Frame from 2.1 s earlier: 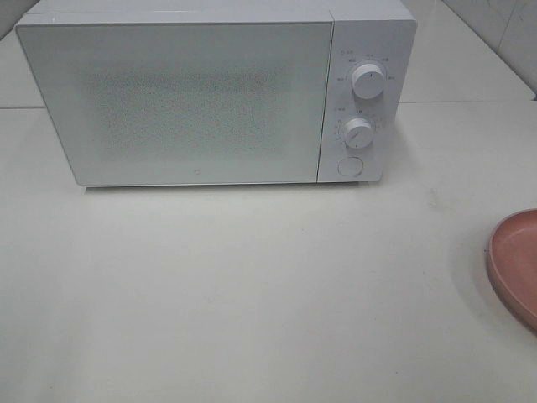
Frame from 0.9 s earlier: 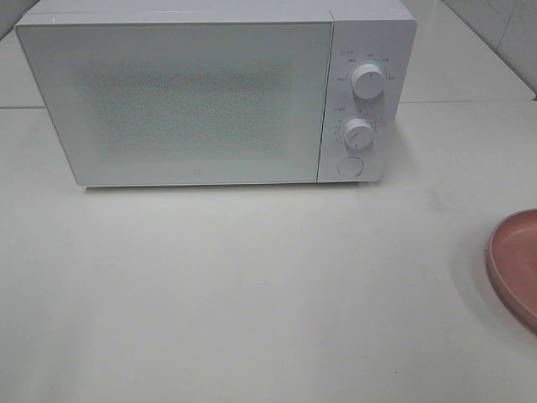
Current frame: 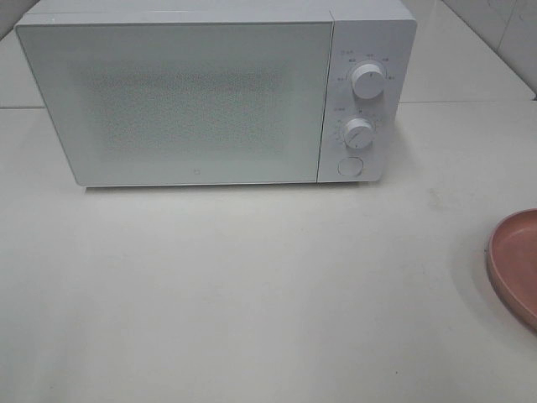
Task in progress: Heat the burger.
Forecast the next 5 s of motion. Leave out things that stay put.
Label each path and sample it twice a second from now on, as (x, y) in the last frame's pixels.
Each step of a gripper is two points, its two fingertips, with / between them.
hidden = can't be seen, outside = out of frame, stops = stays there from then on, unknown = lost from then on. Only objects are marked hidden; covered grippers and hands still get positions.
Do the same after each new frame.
black robot gripper: outside outside (497, 111)/(503, 95) (487, 134)/(485, 91) (452, 158)/(455, 118) (416, 182)/(425, 146) (401, 188)/(414, 163) (395, 190)/(410, 176) (405, 195)/(413, 184) (415, 200)/(416, 192) (406, 200)/(406, 192)

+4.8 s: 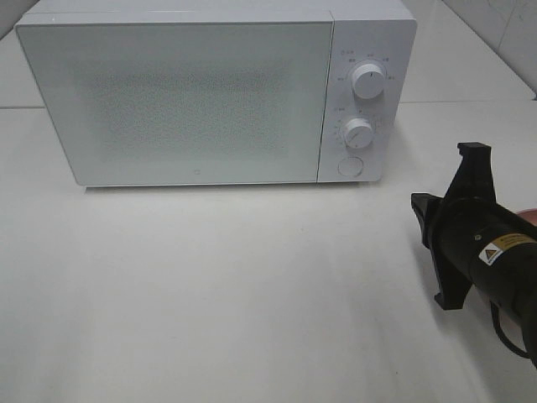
white microwave door: (186, 102) (186, 102) (186, 102) (186, 102) (186, 102) (186, 102) (186, 102) (186, 102) (179, 119) (147, 158) (105, 188)
black robot gripper: (415, 205)/(415, 196) (391, 193)/(391, 185) (373, 184)/(373, 176) (363, 180)/(363, 173) (353, 176)/(353, 169) (347, 173)/(347, 166) stops

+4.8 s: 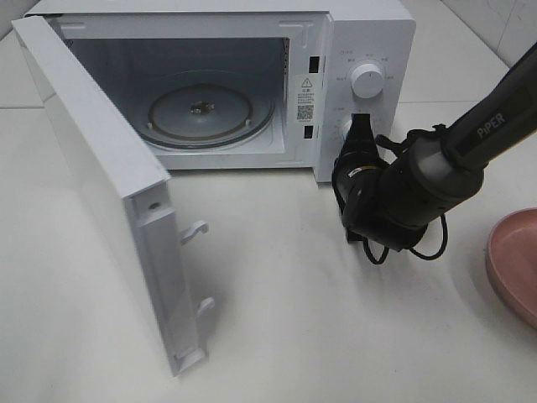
white microwave door: (113, 183) (92, 194) (70, 205) (49, 217) stops
black robot gripper: (346, 170)/(346, 163) (349, 175)/(349, 168) (351, 181)/(351, 174) (354, 187)/(354, 180) (347, 202)/(350, 195) (372, 239)/(376, 234) (410, 261)/(416, 257) (434, 265)/(451, 258) (446, 263)/(494, 245) (471, 255)/(534, 237) (461, 265)/(535, 247)

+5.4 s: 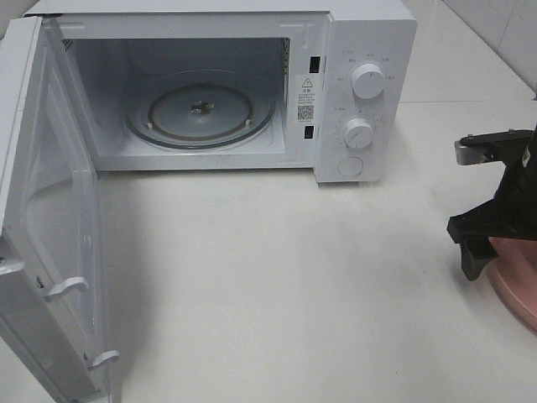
pink plate: (520, 265) (520, 265) (520, 265) (520, 265) (524, 265) (528, 264) (528, 260) (527, 251) (529, 248) hidden hidden
black robot gripper: (471, 279)/(535, 262) (467, 285)/(535, 270) (465, 297)/(529, 286) (490, 293)/(514, 287) (502, 291)/(519, 286) (513, 290)/(523, 284) (513, 289)/(521, 283) (512, 293)/(521, 282) (524, 296)/(531, 285) (531, 306)/(535, 292) (518, 300)/(521, 285)

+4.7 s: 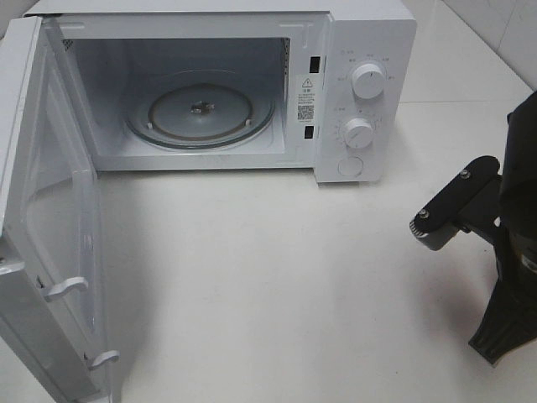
pink plate: hidden (503, 225) (470, 229) (424, 235) (353, 222) (306, 210) (282, 206) (263, 204) (244, 202) (229, 180) (214, 157)
burger: hidden (529, 172) (485, 183) (424, 195) (336, 177) (285, 165) (263, 164) (246, 164) (230, 164) (219, 143) (206, 121)
black robot gripper: (532, 308)/(535, 294) (508, 295)/(512, 280) (478, 295)/(481, 279) (445, 299)/(446, 282) (389, 284)/(391, 268) (355, 268)/(356, 252) (333, 258)/(335, 242) (314, 248)/(315, 234) (294, 239)/(296, 225) (274, 214)/(275, 201) (251, 189)/(253, 178)

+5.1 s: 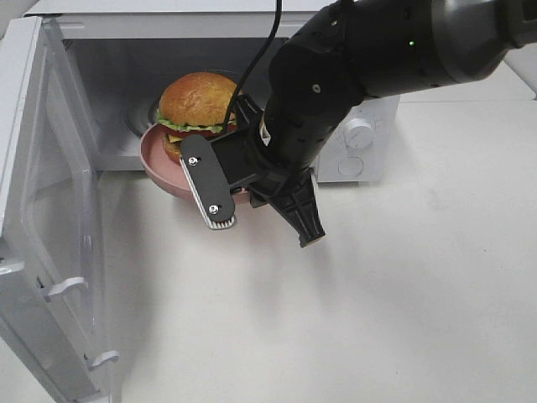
pink plate: (210, 154) (189, 128) (185, 118) (188, 114) stops
burger: (201, 119) (180, 92) (169, 86) (174, 82) (179, 84) stops
black robot gripper: (246, 186)/(248, 175) (221, 160)/(222, 149) (208, 149)/(209, 139) (206, 144)/(207, 135) (205, 146)/(206, 133) (202, 152)/(200, 120) (204, 165)/(204, 105) (215, 178)/(215, 95) (239, 192)/(238, 91) (263, 207)/(262, 86) (283, 207)/(313, 95)

